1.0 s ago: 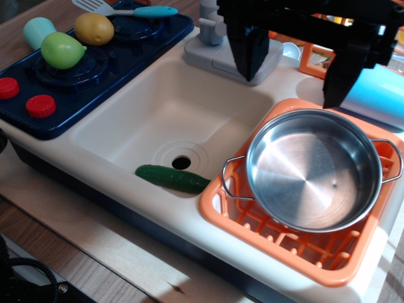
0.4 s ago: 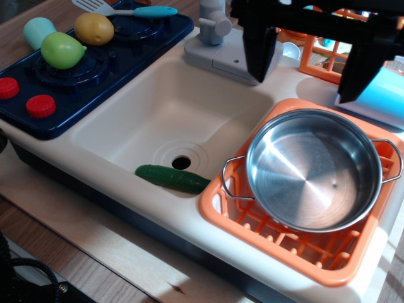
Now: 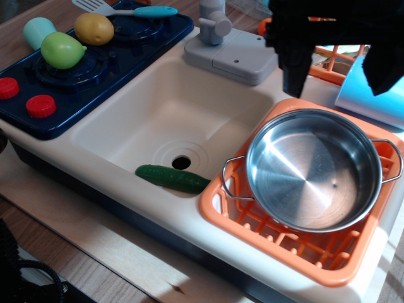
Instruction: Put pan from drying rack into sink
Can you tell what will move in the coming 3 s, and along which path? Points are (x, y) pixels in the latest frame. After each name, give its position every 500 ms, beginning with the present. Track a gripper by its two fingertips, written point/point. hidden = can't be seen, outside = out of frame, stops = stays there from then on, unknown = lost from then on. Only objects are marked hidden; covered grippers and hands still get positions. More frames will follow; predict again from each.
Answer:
steel pan with two handles: (313, 171) (313, 171) (313, 171) (313, 171) (313, 171) (310, 163) (239, 81)
black robot gripper: (295, 97)/(376, 95) (290, 100)/(357, 79) (294, 122)/(350, 92) (316, 146)/(370, 116) (321, 160)/(360, 133) (345, 145)/(360, 133) (292, 77)/(304, 69)

